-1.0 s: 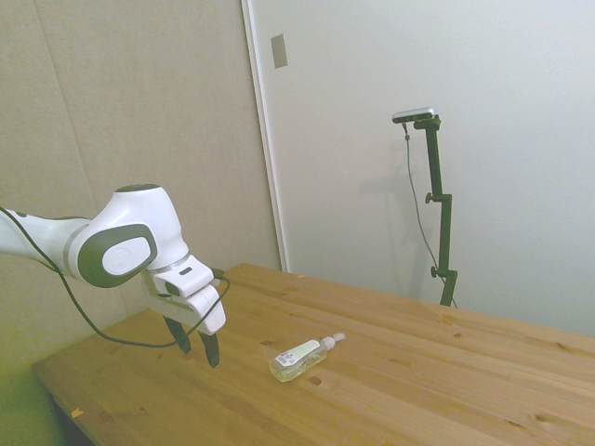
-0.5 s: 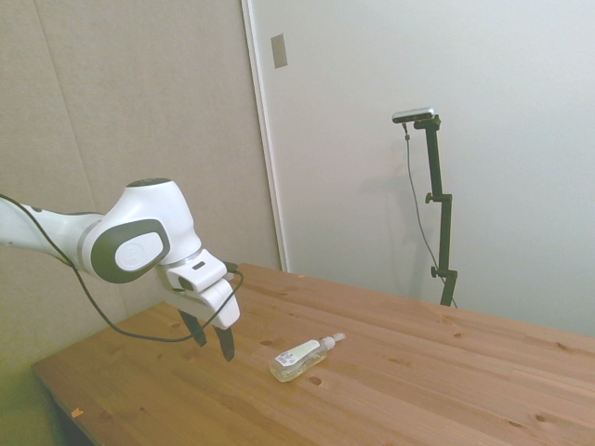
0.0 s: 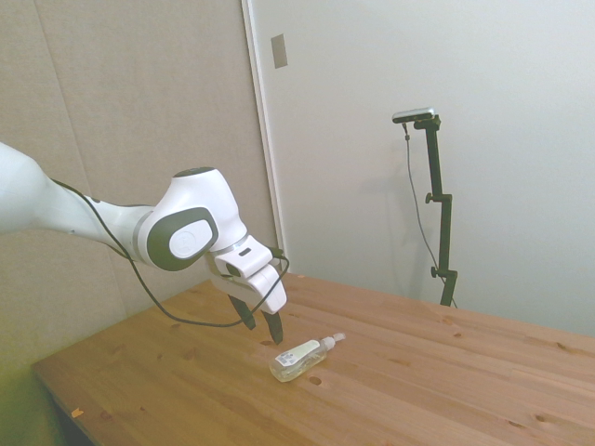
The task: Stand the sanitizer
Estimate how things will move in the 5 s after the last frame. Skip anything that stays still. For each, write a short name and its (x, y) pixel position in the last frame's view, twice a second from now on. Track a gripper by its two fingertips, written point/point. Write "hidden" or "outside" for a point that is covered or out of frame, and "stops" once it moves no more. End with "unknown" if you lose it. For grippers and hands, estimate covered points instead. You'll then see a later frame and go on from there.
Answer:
clear sanitizer pump bottle: (303, 359) (303, 359) (303, 359) (303, 359) (304, 359) (306, 360) (307, 361) (314, 333) (322, 309) (333, 299) (331, 307)
robot gripper: (252, 329)/(279, 344) (302, 328)/(327, 344) (312, 333)/(337, 349) (322, 337)/(346, 354) (330, 342)/(347, 354) (338, 348)/(346, 352) (339, 348)/(346, 351) (337, 300)/(344, 305) (328, 274)/(335, 278) (334, 265)/(340, 269) (330, 273)/(337, 276)

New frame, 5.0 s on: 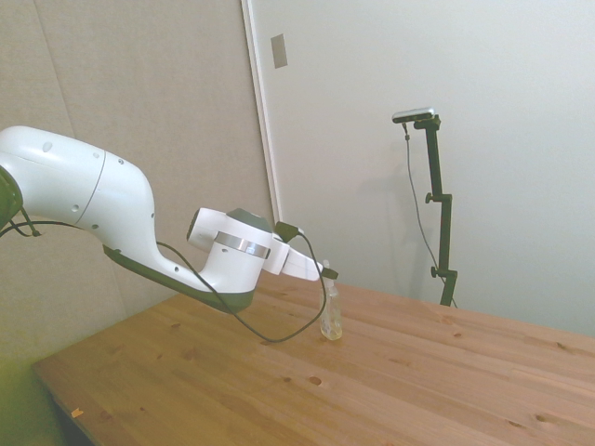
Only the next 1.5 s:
robot gripper: (330, 273)/(337, 276) (318, 284)/(333, 293) (303, 296)/(324, 309) (284, 308)/(306, 320)

